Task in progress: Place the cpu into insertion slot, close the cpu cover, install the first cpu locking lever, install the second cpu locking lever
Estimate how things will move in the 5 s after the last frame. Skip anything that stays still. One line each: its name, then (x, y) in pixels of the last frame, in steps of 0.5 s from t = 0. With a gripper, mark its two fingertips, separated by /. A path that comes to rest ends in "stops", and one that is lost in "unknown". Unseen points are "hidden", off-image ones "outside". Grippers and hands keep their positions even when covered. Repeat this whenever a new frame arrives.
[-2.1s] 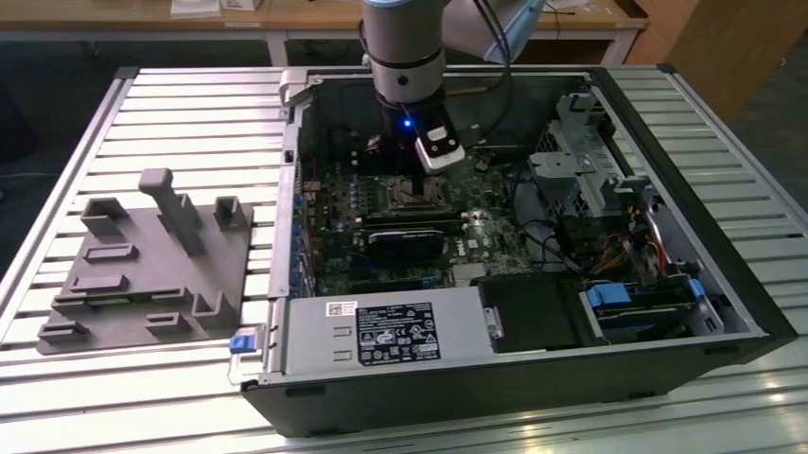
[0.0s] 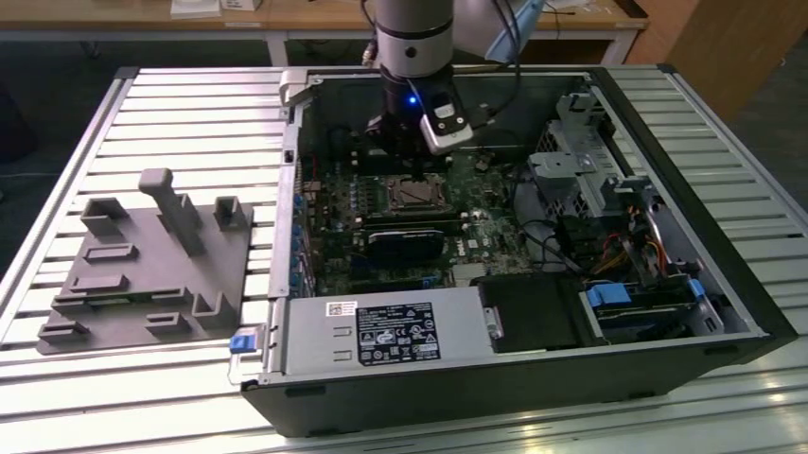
gripper: (419, 184)/(418, 184) (418, 184)/(418, 184) (419, 184)/(418, 184) (419, 184)/(418, 184) (419, 187)/(419, 187) (420, 190)/(419, 190) (420, 194)/(420, 194) (421, 197)/(421, 197) (422, 200)/(421, 200) stops

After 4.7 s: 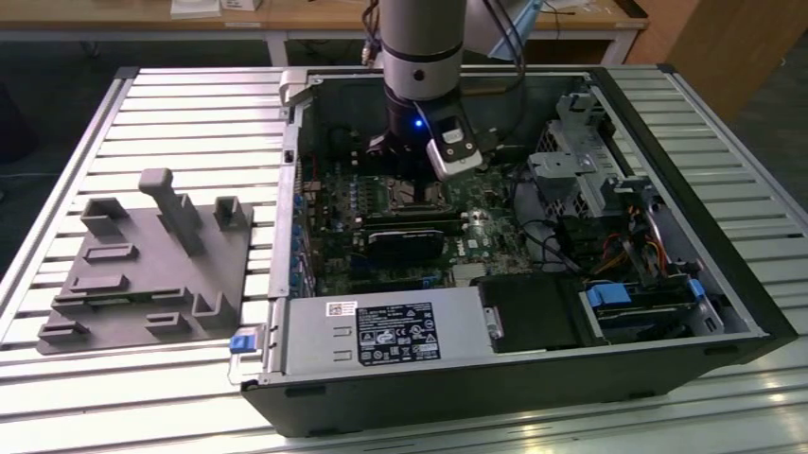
gripper: (420, 204)/(420, 204) (418, 205)/(417, 205) (415, 207)/(414, 207) (413, 210)/(413, 210) (412, 212)/(412, 212) (411, 212)/(411, 212) (409, 212)/(409, 212) (408, 212)/(408, 212) (406, 212)/(406, 211) stops

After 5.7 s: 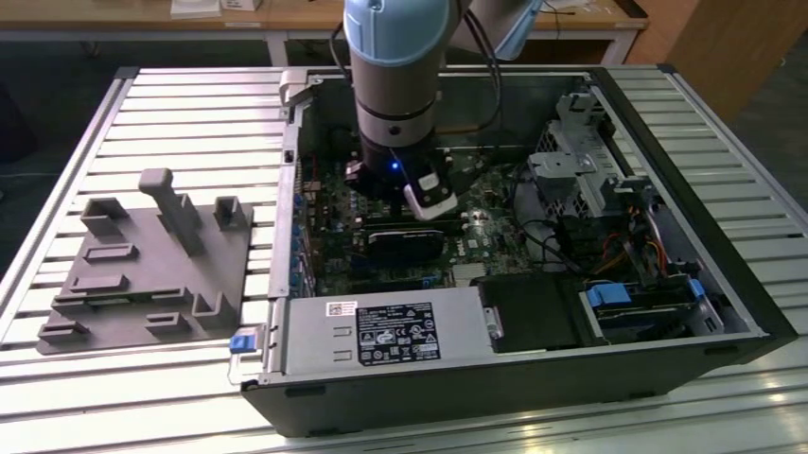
gripper: (398, 216)/(397, 216) (397, 216)/(396, 216) (395, 215)/(394, 215) (393, 212)/(392, 212) (391, 212)/(391, 212) (391, 211)/(391, 211) (392, 205)/(391, 205) (392, 196)/(392, 196) (392, 190)/(392, 190) (393, 191)/(393, 191) (397, 196)/(397, 196)

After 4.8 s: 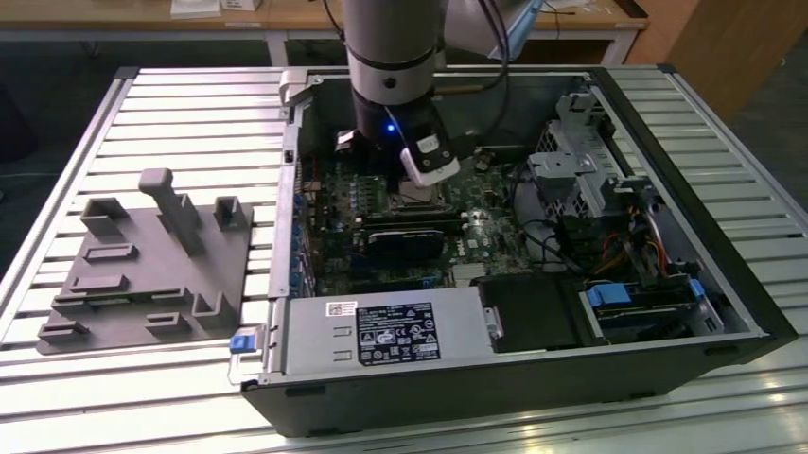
gripper: (395, 196)/(395, 196) (402, 196)/(402, 196) (407, 197)/(406, 197) (407, 200)/(407, 200) (407, 204)/(406, 204) (407, 208)/(406, 208) (405, 211)/(405, 211) (402, 213)/(401, 213) (399, 214)/(399, 214) stops

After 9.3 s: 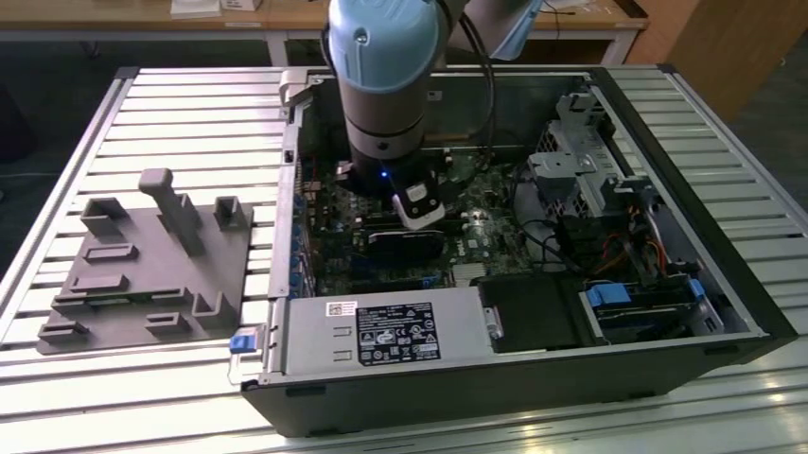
gripper: (390, 211)/(389, 211) (390, 208)/(390, 208) (393, 212)/(393, 212) (400, 212)/(400, 212) (406, 209)/(406, 209) (407, 205)/(407, 205) (411, 206)/(410, 206) (412, 202)/(412, 202) (415, 199)/(414, 199) stops

